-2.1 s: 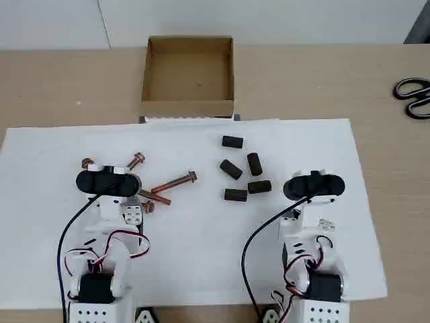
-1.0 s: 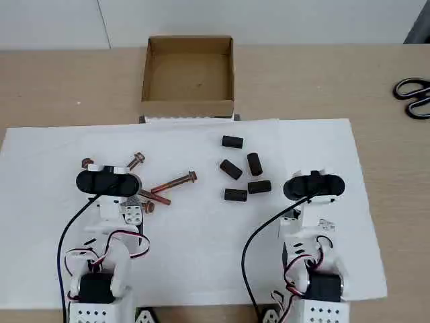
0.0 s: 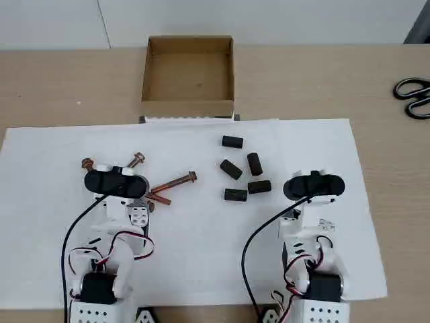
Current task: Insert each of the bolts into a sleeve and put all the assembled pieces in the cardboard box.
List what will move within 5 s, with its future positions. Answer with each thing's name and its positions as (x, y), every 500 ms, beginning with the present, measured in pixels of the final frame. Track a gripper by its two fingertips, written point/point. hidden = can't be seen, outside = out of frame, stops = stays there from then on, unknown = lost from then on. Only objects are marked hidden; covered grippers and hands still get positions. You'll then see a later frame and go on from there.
black sleeve: (255, 164) (255, 164) (255, 164) (255, 164) (255, 164) (255, 164) (255, 164) (255, 164) (255, 164) (255, 164) (259, 156)
left gripper: (134, 184)/(140, 185) (136, 185)/(141, 186) (126, 183)/(132, 183) (120, 174)/(132, 176) (117, 162)/(137, 165) (111, 161)/(136, 163) (102, 166)/(131, 168) (101, 167)/(130, 169) (101, 167)/(130, 169) (103, 170)/(130, 172) (106, 170)/(125, 172)
right gripper: (296, 189)/(302, 188) (296, 189)/(302, 188) (310, 182)/(317, 182) (305, 174)/(317, 174) (288, 165)/(307, 164) (269, 161)/(292, 159) (250, 160)/(274, 157) (244, 164)/(268, 159) (242, 166)/(265, 161) (244, 166)/(263, 162) (252, 157)/(265, 154)

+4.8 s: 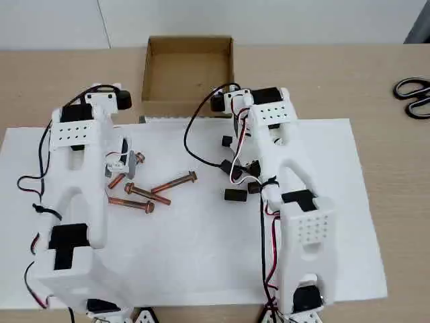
black sleeve: (255, 165) (265, 142) (299, 164) stops
left gripper: (107, 176)/(132, 178) (104, 161)/(116, 163) (112, 158)/(132, 169) (115, 157)/(134, 168) (118, 156)/(137, 168) (119, 159)/(137, 171) (123, 159)/(141, 172) (128, 159)/(143, 170) (133, 157)/(144, 168) (128, 158)/(140, 168) (122, 159)/(136, 168)
right gripper: (248, 166)/(261, 163) (258, 144)/(271, 141) (292, 166)/(306, 162) stops

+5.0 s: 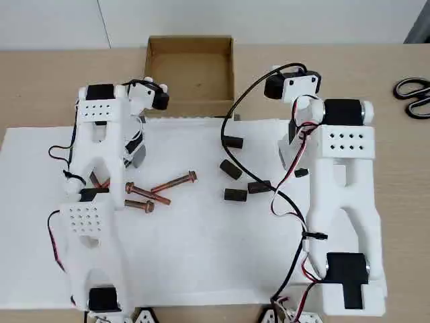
black sleeve: (300, 166) (300, 166) (300, 166) (299, 167) (299, 168) (299, 170) (300, 171) (301, 173) hidden (202, 184) (202, 184)
copper-coloured bolt: (119, 172) (119, 172) (119, 172) (120, 171) (122, 171) (123, 169) (124, 167) (125, 164) (137, 164) (152, 167) (165, 172)
left gripper: (122, 159)/(136, 168) (123, 160)/(139, 169) (124, 160)/(141, 171) (124, 161)/(139, 172) (125, 162)/(137, 172) (124, 161)/(135, 170) (122, 159)/(134, 163) (119, 158)/(132, 157) (128, 157)/(143, 153) (144, 160)/(159, 155) (157, 164)/(172, 160)
right gripper: (293, 168)/(306, 164) (293, 168)/(306, 164) (293, 168)/(306, 164) (293, 169)/(306, 166) (292, 170)/(306, 167) (292, 171)/(306, 168) (293, 172)/(307, 169) (293, 173)/(307, 169) (249, 180)/(262, 174) (205, 187)/(217, 178) (196, 189)/(207, 180)

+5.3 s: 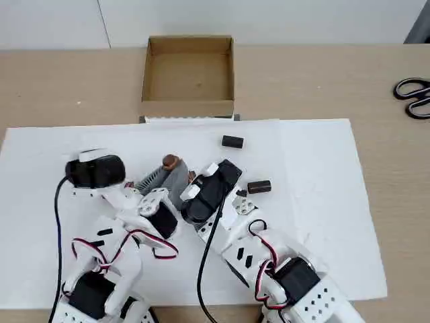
black sleeve: (202, 184) (200, 186) hidden hidden hidden (252, 182) (247, 149) (240, 133) hidden hidden hidden
copper-coloured bolt: (171, 174) hidden hidden hidden hidden hidden (249, 158) (241, 139) hidden hidden hidden
left gripper: (164, 167)/(179, 164) (181, 178)/(194, 178) (185, 182)/(202, 187) (149, 164)/(178, 169) (111, 163)/(133, 164) (99, 176)/(108, 176) (106, 181)/(112, 181) (108, 182)/(114, 183) (109, 183)/(115, 184) stops
right gripper: (196, 189)/(207, 180) (195, 190)/(206, 181) (195, 190)/(206, 180) (206, 185)/(218, 176) (229, 184)/(242, 176) (242, 176)/(255, 171) (239, 158)/(253, 154) (233, 135)/(246, 131) (223, 112)/(235, 106) (214, 91)/(225, 84) (208, 83)/(222, 72)

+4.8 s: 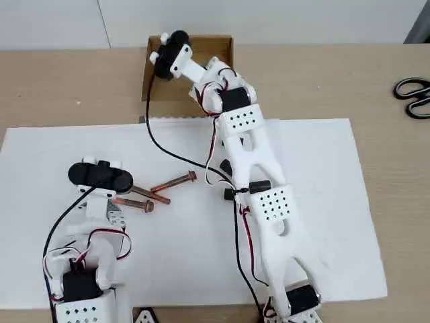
black sleeve: (231, 169) (231, 169) (231, 169) (231, 169) (231, 169) (231, 169) (231, 170) (242, 163) (257, 154) (300, 179) hidden
left gripper: (111, 184)/(117, 185) (111, 184)/(117, 185) (111, 184)/(117, 185) (110, 184)/(116, 185) (109, 184)/(115, 184) (109, 184)/(115, 184) (109, 184)/(115, 184) (100, 177)/(107, 177) (89, 168)/(96, 168) (75, 147)/(85, 146) (86, 156)/(101, 153)
right gripper: (209, 83)/(220, 75) (208, 84)/(227, 69) (215, 93)/(235, 77) (216, 126)/(237, 110) (217, 158)/(238, 142) (219, 171)/(239, 156) (225, 175)/(236, 164) (238, 168)/(247, 158) (252, 159)/(262, 149) (295, 183)/(306, 175) (318, 214)/(331, 210)

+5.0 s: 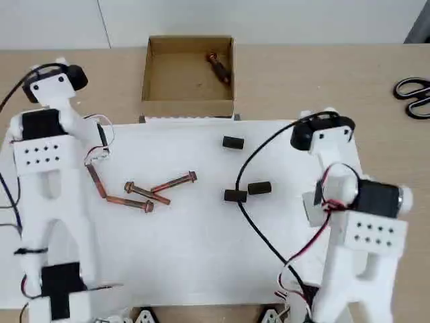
copper-coloured bolt: (95, 179) (95, 179) (95, 179) (95, 179) (95, 179) (95, 178) (93, 174) (89, 165) (112, 163) (120, 157) (124, 164)
left gripper: (86, 156)/(101, 153) (84, 175)/(101, 166) (80, 175)/(97, 164) (78, 171)/(96, 163) (84, 174)/(103, 169) (86, 173)/(101, 168) (85, 166)/(97, 163) (82, 154)/(95, 152) (105, 145)/(120, 145) (111, 147)/(125, 143) (115, 157)/(130, 152)
right gripper: (318, 214)/(331, 210) (323, 225)/(337, 223) (324, 225)/(338, 224) (325, 225)/(339, 224) (325, 225)/(339, 224) (325, 225)/(339, 224) (325, 225)/(339, 224) (325, 225)/(339, 223) (306, 201)/(320, 198) (276, 204)/(289, 198) (236, 203)/(247, 194)

